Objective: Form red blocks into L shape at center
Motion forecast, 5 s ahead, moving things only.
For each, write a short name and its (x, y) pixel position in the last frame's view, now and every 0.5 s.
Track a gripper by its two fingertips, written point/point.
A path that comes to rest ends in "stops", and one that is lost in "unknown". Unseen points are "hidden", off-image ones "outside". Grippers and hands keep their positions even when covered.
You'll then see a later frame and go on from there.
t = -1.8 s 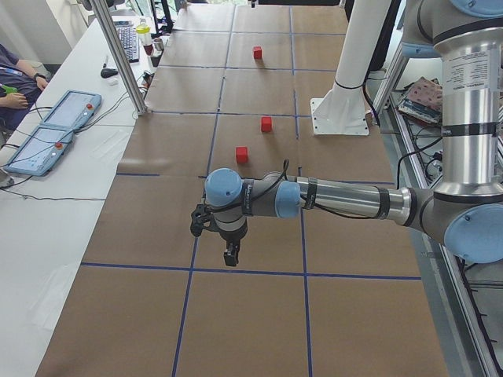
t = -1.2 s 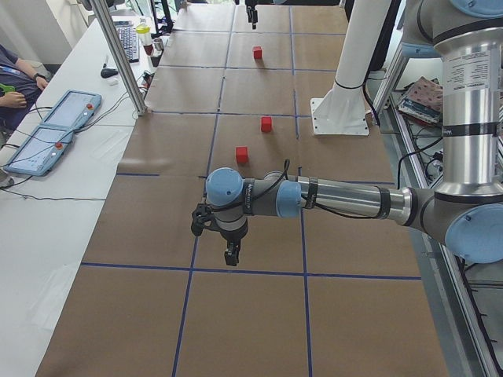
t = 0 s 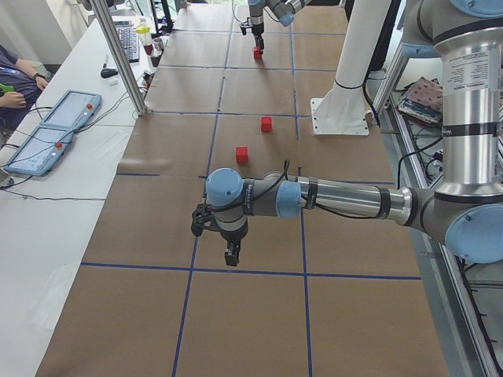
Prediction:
red block: (257, 53) (254, 53) (252, 54) (248, 74) (246, 90) (248, 97) (250, 105) (251, 108) stops
robot's right gripper: (262, 55)/(258, 48) (261, 57)/(259, 52) (256, 59)/(254, 54) (249, 74)/(249, 69) (250, 100)/(250, 94) (254, 112)/(254, 105) (255, 114)/(255, 107) stops

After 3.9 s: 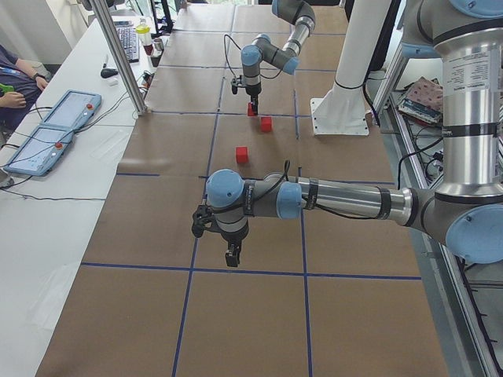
robot's left gripper: (236, 262)/(241, 235) (236, 262)/(241, 235) (237, 262)/(242, 235) (236, 261)/(242, 234) (229, 248)/(236, 222) (212, 220)/(223, 196) (224, 175)/(233, 155) (246, 145)/(250, 126) (260, 132)/(260, 117) (264, 129)/(261, 115) (265, 128)/(262, 115)
robot's right gripper: (256, 115)/(256, 108) (255, 117)/(255, 110) (256, 118)/(256, 110) (251, 112)/(252, 101) (232, 88)/(232, 78) (216, 55)/(215, 46) (223, 25)/(219, 18) (245, 8)/(240, 1) (256, 5)/outside stops

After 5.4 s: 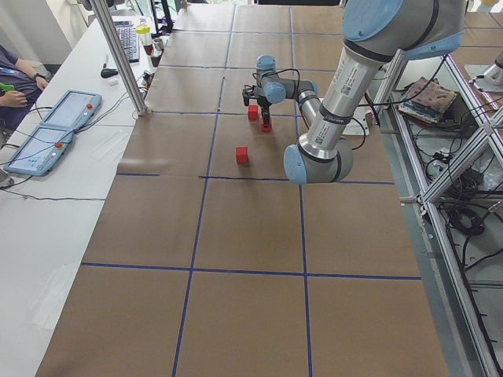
red block: (266, 124) (261, 121) (255, 119) (250, 116) (244, 112) (237, 108) (237, 107) (239, 109) (241, 110) stops
robot's left gripper: (265, 128)/(263, 115) (267, 131)/(265, 120) (266, 129)/(265, 122) (251, 123)/(251, 116) (239, 116)/(239, 109) (235, 111)/(235, 104) (238, 114)/(239, 107) (240, 115)/(240, 108) (241, 116)/(242, 109) stops

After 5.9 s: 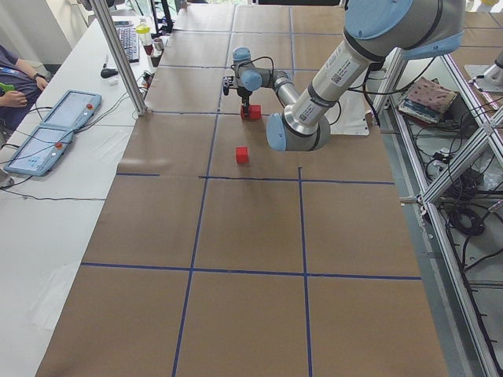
red block: (242, 155) (242, 155) (242, 155) (242, 155) (242, 155) (242, 155) (242, 155) (242, 155) (241, 151) (238, 139) (234, 126)
robot's left gripper: (247, 117)/(247, 111) (247, 118)/(247, 111) (246, 119)/(246, 108) (240, 113)/(240, 102) (240, 137)/(240, 123) (241, 155)/(243, 141) (243, 158)/(244, 144) (242, 163)/(243, 149) (242, 163)/(242, 153) (237, 150)/(235, 141) (238, 133)/(230, 127)

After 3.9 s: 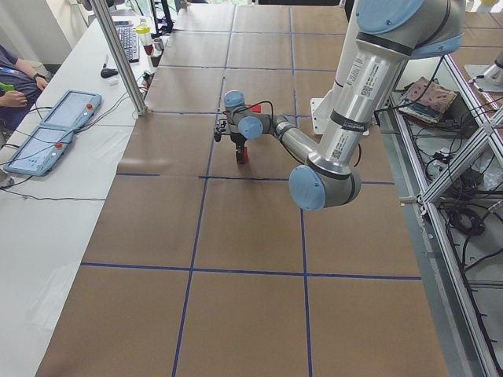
red block: (242, 155) (239, 142) (235, 130) (238, 123) (242, 119) stops
robot's left gripper: (242, 164)/(243, 152) (238, 155)/(238, 147) (236, 137)/(230, 130) (245, 126)/(235, 123) (246, 123)/(236, 123) (249, 121)/(239, 120) stops

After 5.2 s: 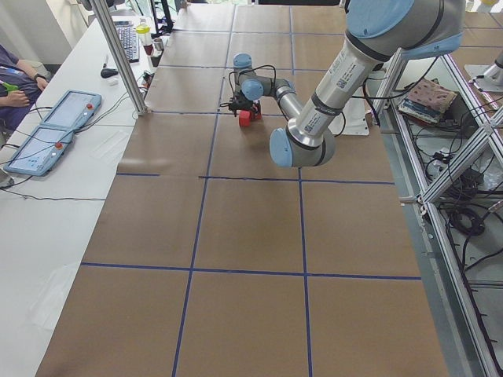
robot's left gripper: (253, 119)/(237, 117) (255, 109)/(238, 105) (244, 122)/(230, 112) (224, 156)/(219, 141) (206, 200)/(212, 180) (211, 250)/(221, 225) (231, 274)/(238, 246) (229, 277)/(237, 249) stops

